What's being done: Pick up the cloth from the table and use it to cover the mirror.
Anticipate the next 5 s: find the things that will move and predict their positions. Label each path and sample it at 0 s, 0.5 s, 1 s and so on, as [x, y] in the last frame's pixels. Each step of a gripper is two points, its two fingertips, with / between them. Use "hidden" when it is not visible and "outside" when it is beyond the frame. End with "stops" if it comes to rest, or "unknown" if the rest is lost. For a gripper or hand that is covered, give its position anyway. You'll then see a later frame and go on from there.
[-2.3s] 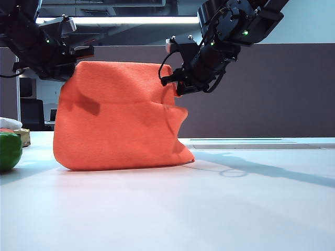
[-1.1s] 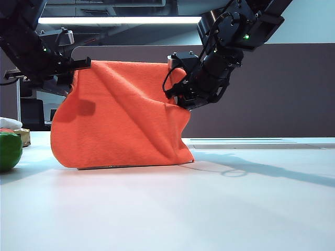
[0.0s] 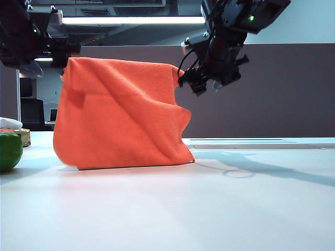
robot's left gripper: [43, 74]/[65, 75] [29, 49]/[52, 52] [33, 46]/[49, 47] [33, 25]/[33, 25] outside outside outside outside outside outside outside
robot's right gripper: [195, 96]/[212, 90] [210, 64]/[225, 60] [216, 55]/[228, 52] [235, 28]/[236, 28] outside outside outside outside outside outside outside

